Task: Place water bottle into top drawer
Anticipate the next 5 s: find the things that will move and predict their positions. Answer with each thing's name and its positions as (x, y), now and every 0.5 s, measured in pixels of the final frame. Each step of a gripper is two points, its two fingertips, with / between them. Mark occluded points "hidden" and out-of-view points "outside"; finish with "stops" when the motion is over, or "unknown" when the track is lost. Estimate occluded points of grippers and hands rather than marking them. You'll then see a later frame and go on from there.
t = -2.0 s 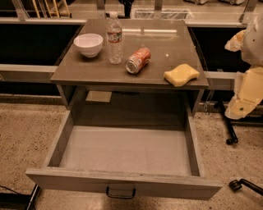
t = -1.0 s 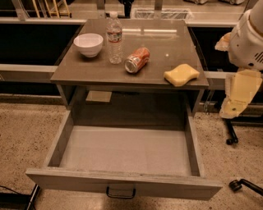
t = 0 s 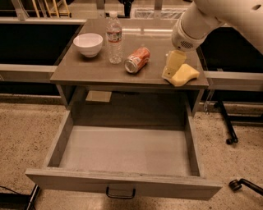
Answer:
clear plastic water bottle: (115, 39) (115, 39) (115, 39) (115, 39) (115, 39) (115, 39) (115, 39) (115, 39) (114, 37) (112, 34) (111, 32)
robot gripper: (164, 78)/(173, 32) (154, 72)/(164, 30) (144, 66)/(155, 29) (137, 62)/(149, 28) (136, 63)/(148, 29) (123, 56)/(140, 24) (106, 47)/(127, 16) (94, 47)/(115, 16) (93, 43)/(110, 17) (96, 37)/(109, 19) (100, 30)/(108, 20)

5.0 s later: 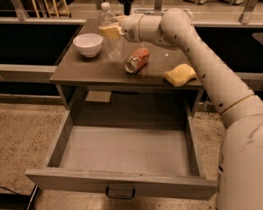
clear plastic water bottle: (111, 32) (124, 41) (129, 49) (130, 56) (131, 63) (143, 83) (151, 98) (153, 104) (154, 116) (156, 129) (157, 135)
red soda can: (137, 60) (144, 61) hidden hidden hidden (149, 60) stops
robot gripper: (100, 30)/(108, 20) (114, 41)/(122, 27) (119, 50)/(128, 34) (120, 58)/(129, 41) (121, 67)/(130, 48) (133, 86)/(142, 68) (142, 99)/(150, 84) (143, 106)/(151, 91) (145, 118)/(153, 102) (148, 133)/(155, 116) (148, 137)/(155, 120)

